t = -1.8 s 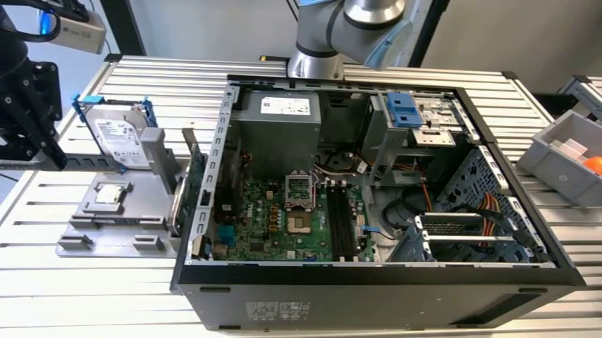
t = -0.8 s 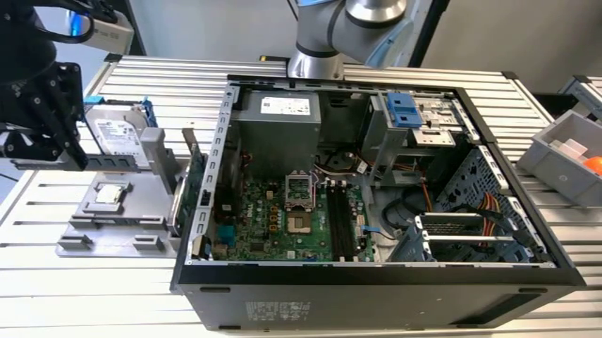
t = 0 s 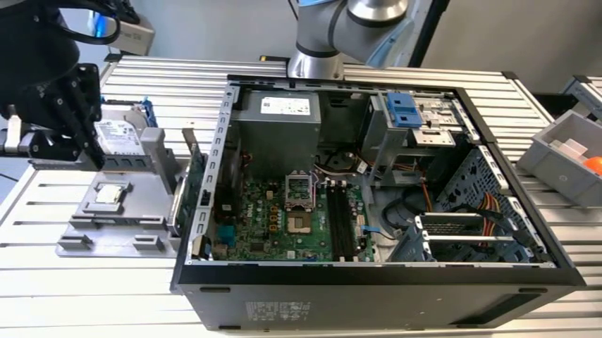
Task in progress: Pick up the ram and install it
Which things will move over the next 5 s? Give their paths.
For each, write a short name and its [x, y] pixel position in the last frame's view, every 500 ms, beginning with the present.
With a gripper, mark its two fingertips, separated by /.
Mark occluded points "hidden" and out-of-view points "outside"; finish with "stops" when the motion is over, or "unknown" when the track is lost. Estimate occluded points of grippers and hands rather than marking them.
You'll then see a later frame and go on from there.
RAM stick: [94, 162] [103, 162] [110, 162] [117, 163] [125, 163] [133, 163] [140, 163] [147, 163] [154, 163] [160, 163] [165, 163]
gripper: [93, 165]/[93, 165] [104, 165]/[104, 165] [111, 165]/[111, 165] [118, 165]/[118, 165] [127, 165]/[127, 165] [134, 165]/[134, 165] [141, 165]/[141, 165] [148, 166]/[148, 166] [155, 166]/[155, 166] [161, 166]/[161, 166] [168, 166]/[168, 166]

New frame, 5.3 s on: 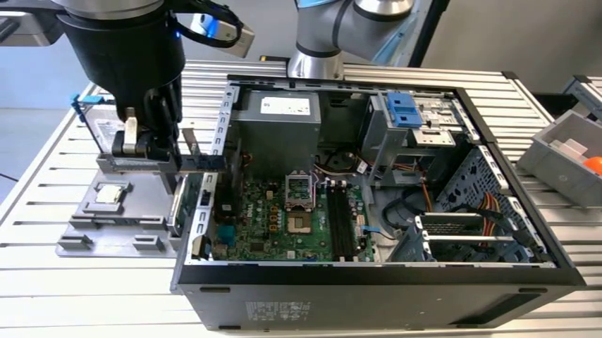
RAM stick: [168, 163] [177, 163] [185, 163] [193, 163] [202, 163] [212, 163] [223, 163] [234, 163] [244, 163] [254, 163] [265, 163]
gripper: [172, 166]/[172, 166] [180, 166]/[180, 166] [188, 166]/[188, 166] [196, 166]/[196, 166] [204, 166]/[204, 166] [214, 166]/[214, 166] [225, 166]/[225, 166] [236, 166]/[236, 166] [247, 167]/[247, 167] [257, 167]/[257, 167] [267, 167]/[267, 167]

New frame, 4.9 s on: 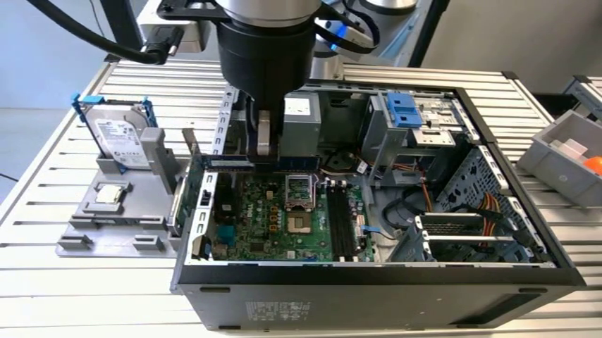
RAM stick: [262, 163] [273, 163] [284, 163] [295, 163] [307, 163] [318, 163] [329, 163] [340, 163] [352, 163] [361, 163] [367, 163]
gripper: [265, 167]/[265, 167] [275, 167]/[275, 167] [285, 167]/[285, 167] [296, 167]/[296, 167] [306, 167]/[306, 167] [318, 167]/[318, 167] [328, 167]/[328, 167] [340, 168]/[340, 168] [351, 168]/[351, 168] [361, 168]/[361, 168] [369, 168]/[369, 168]

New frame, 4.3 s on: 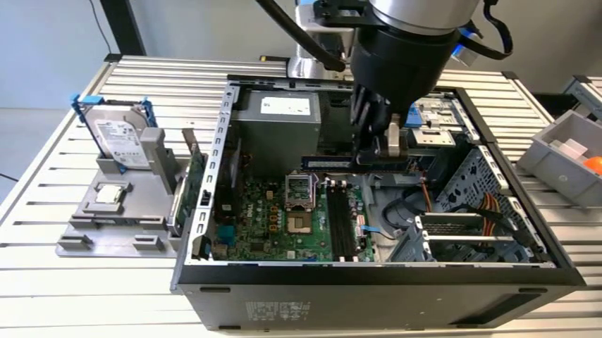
RAM stick: [358, 163] [365, 163] [371, 163] [377, 163] [383, 163] [388, 163] [391, 163] [392, 160] [392, 158] [391, 154] [390, 151]
gripper: [357, 168]/[357, 168] [366, 168]/[366, 168] [374, 168]/[374, 168] [379, 168]/[379, 168] [384, 168]/[384, 168] [384, 168]/[384, 168] [387, 167]/[387, 167] [391, 166]/[391, 166] [390, 162]/[390, 162] [388, 156]/[388, 156] [387, 152]/[387, 152]

